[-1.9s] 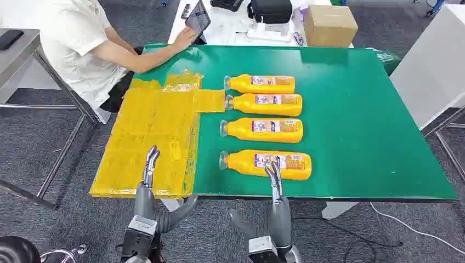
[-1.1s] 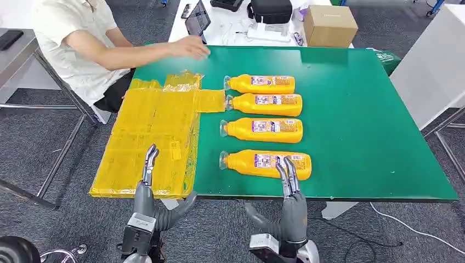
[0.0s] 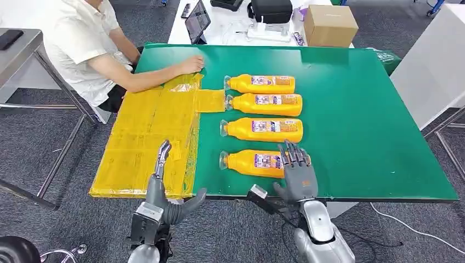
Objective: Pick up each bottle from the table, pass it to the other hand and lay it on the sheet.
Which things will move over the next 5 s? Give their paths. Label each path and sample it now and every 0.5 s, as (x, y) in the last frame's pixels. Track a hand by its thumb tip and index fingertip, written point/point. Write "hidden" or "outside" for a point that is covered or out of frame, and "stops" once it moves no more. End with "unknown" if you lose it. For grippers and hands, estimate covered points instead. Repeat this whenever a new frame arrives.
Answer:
orange detergent bottle: (267, 164) (267, 164) (267, 164) (269, 163) (274, 160) (260, 159) (256, 152) (246, 148) (218, 157) (201, 167) (195, 162)
left robot hand: (204, 190)/(169, 141) (209, 187)/(173, 139) (210, 187)/(176, 139) (210, 187)/(175, 138) (209, 186)/(174, 138) (205, 182)/(169, 139) (198, 182)/(167, 148) (200, 185)/(176, 150) (208, 184)/(182, 153) (216, 186)/(198, 141) (214, 182)/(193, 134)
right robot hand: (276, 185)/(280, 145) (270, 185)/(270, 145) (266, 182)/(271, 144) (272, 181)/(279, 148) (279, 177)/(284, 148) (272, 175)/(277, 148) (269, 174)/(273, 145) (258, 173)/(265, 141) (232, 182)/(237, 145) (219, 193)/(219, 154) (216, 193)/(214, 155)

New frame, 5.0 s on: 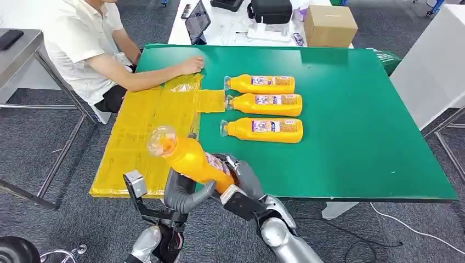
orange detergent bottle: (195, 162) (192, 160) (191, 160) (165, 156) (152, 149) (171, 155) (170, 153) (173, 154) (175, 155) (174, 149) (169, 131)
orange detergent bottle: (263, 130) (263, 130) (263, 130) (263, 130) (263, 130) (263, 130) (263, 130) (263, 130) (263, 130) (265, 134) (271, 145)
left robot hand: (214, 182)/(193, 134) (209, 176)/(187, 139) (207, 174)/(185, 139) (182, 163)/(149, 147) (171, 158)/(134, 143) (177, 166)/(182, 139) (177, 164)/(183, 139) (191, 168)/(188, 135) (204, 172)/(192, 132) (206, 177)/(184, 134) (188, 183)/(158, 143)
right robot hand: (216, 193)/(214, 155) (210, 194)/(207, 147) (206, 196)/(207, 145) (195, 214)/(211, 153) (220, 212)/(247, 139) (214, 209)/(236, 137) (206, 211)/(224, 138) (210, 209)/(228, 140) (215, 208)/(232, 143) (223, 205)/(244, 145) (237, 201)/(267, 148)
human hand: (198, 61)/(203, 64) (198, 61)/(203, 64) (198, 61)/(203, 64) (198, 60)/(203, 63) (198, 60)/(203, 63) (198, 61)/(203, 64) (198, 61)/(203, 64) (211, 79)/(214, 85) (223, 96)/(224, 105) (224, 106)/(224, 117) (209, 104)/(209, 116)

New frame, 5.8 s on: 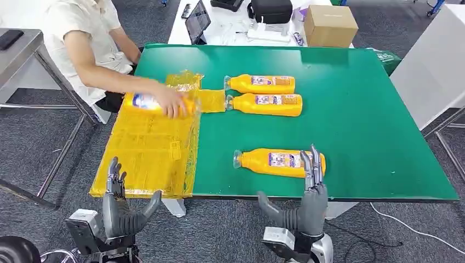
orange detergent bottle: (160, 103) (166, 77) stops
orange detergent bottle: (281, 163) (281, 163) (281, 163) (280, 159) (279, 157) (278, 158) (277, 155) (270, 152) (248, 152) (213, 156) (191, 161)
left robot hand: (159, 192)/(116, 158) (155, 190)/(110, 159) (175, 182)/(134, 149) (193, 176)/(156, 140) (198, 176)/(164, 138) (202, 176)/(169, 136) (205, 175)/(173, 134) (204, 176)/(174, 138) (200, 177)/(173, 147) (205, 181)/(182, 148) (210, 179)/(190, 141)
right robot hand: (260, 194)/(303, 152) (260, 193)/(288, 154) (273, 187)/(288, 149) (289, 176)/(302, 139) (293, 171)/(308, 136) (291, 173)/(305, 140) (291, 171)/(302, 141) (289, 170)/(295, 143) (269, 175)/(274, 145) (234, 182)/(239, 148) (213, 188)/(210, 152)
human hand: (185, 101)/(185, 114) (192, 67)/(193, 77) (193, 79)/(196, 85) (192, 89)/(196, 94) stops

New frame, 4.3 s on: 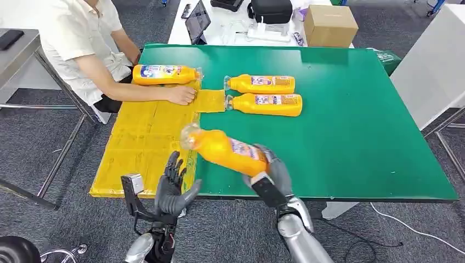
orange detergent bottle: (227, 152) (190, 162) (188, 158) (184, 153) (179, 149) (149, 132) (155, 139) (170, 146) stops
left robot hand: (200, 180)/(176, 152) (213, 182)/(191, 143) (205, 173)/(183, 140) (201, 165)/(174, 141) (198, 161)/(166, 139) (164, 147)/(132, 127) (163, 153)/(154, 127) (171, 168)/(171, 128) (175, 167)/(170, 129) (180, 168)/(160, 125) (192, 176)/(163, 131)
right robot hand: (246, 178)/(254, 145) (217, 188)/(215, 151) (207, 187)/(207, 152) (202, 188)/(206, 150) (208, 189)/(210, 146) (219, 196)/(223, 154) (214, 201)/(220, 158) (210, 204)/(216, 160) (211, 207)/(215, 163) (221, 210)/(225, 168) (255, 194)/(260, 154)
human hand: (192, 89)/(196, 94) (192, 89)/(196, 94) (192, 89)/(196, 94) (191, 89)/(196, 94) (192, 89)/(196, 94) (192, 89)/(196, 94) (192, 89)/(196, 94) (192, 89)/(196, 94) (192, 89)/(196, 94) (203, 90)/(206, 96) (237, 99)/(237, 110)

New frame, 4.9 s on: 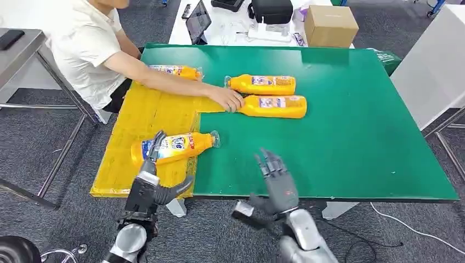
orange detergent bottle: (174, 147) (171, 138) (168, 128) (165, 113) (163, 96) (162, 92) stops
orange detergent bottle: (270, 106) (272, 123) (275, 140) (276, 149) (273, 147) (259, 142) (237, 140) (216, 150) (194, 159) (184, 158) (169, 154)
left robot hand: (192, 177)/(163, 131) (194, 175)/(163, 131) (196, 174)/(164, 130) (199, 173)/(167, 130) (202, 173)/(171, 129) (201, 171)/(172, 135) (203, 176)/(182, 145) (208, 176)/(185, 143) (212, 176)/(189, 140) (203, 175)/(178, 147) (185, 167)/(166, 142)
right robot hand: (251, 197)/(256, 155) (267, 185)/(275, 146) (283, 173)/(293, 136) (292, 165)/(303, 132) (290, 164)/(298, 136) (276, 166)/(284, 138) (247, 171)/(259, 142) (231, 181)/(237, 149) (214, 190)/(216, 156) (200, 203)/(202, 155) (199, 203)/(205, 158)
human hand: (240, 97)/(240, 108) (225, 104)/(224, 115) (210, 111)/(208, 122) (198, 106)/(196, 117) (195, 84)/(195, 94) (204, 58)/(205, 66) (216, 59)/(219, 65) stops

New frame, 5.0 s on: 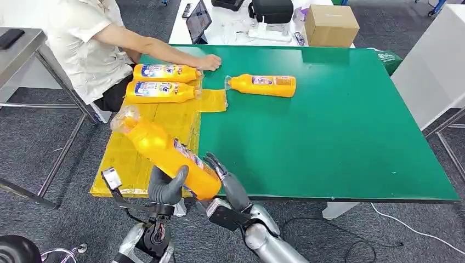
orange detergent bottle: (169, 154) (153, 141) (152, 144) (154, 148) (164, 151) (164, 151) (164, 151) (164, 151) (161, 149) (161, 109) (161, 108)
orange detergent bottle: (262, 85) (262, 85) (262, 85) (262, 85) (262, 85) (264, 87) (267, 131) (268, 161) stops
left robot hand: (185, 167)/(166, 142) (172, 156)/(131, 140) (156, 161)/(138, 136) (162, 161)/(154, 133) (172, 166)/(162, 126) (183, 161)/(155, 116) (175, 163)/(131, 124) (172, 170)/(124, 133) (181, 175)/(134, 134) (184, 177)/(138, 134) (190, 179)/(147, 134)
right robot hand: (199, 203)/(205, 158) (227, 203)/(234, 160) (250, 207)/(262, 158) (245, 207)/(255, 156) (240, 210)/(248, 158) (239, 215)/(248, 160) (241, 215)/(261, 160) (271, 190)/(291, 145) (291, 178)/(304, 141) (293, 182)/(302, 145) (289, 181)/(295, 142)
human hand: (217, 60)/(219, 66) (217, 60)/(219, 66) (217, 60)/(219, 66) (217, 60)/(219, 66) (220, 62)/(222, 69) (237, 75)/(234, 84) (241, 122)/(234, 133) (234, 146)/(230, 160) (198, 139)/(188, 154) (195, 107)/(186, 119) (209, 46)/(207, 54)

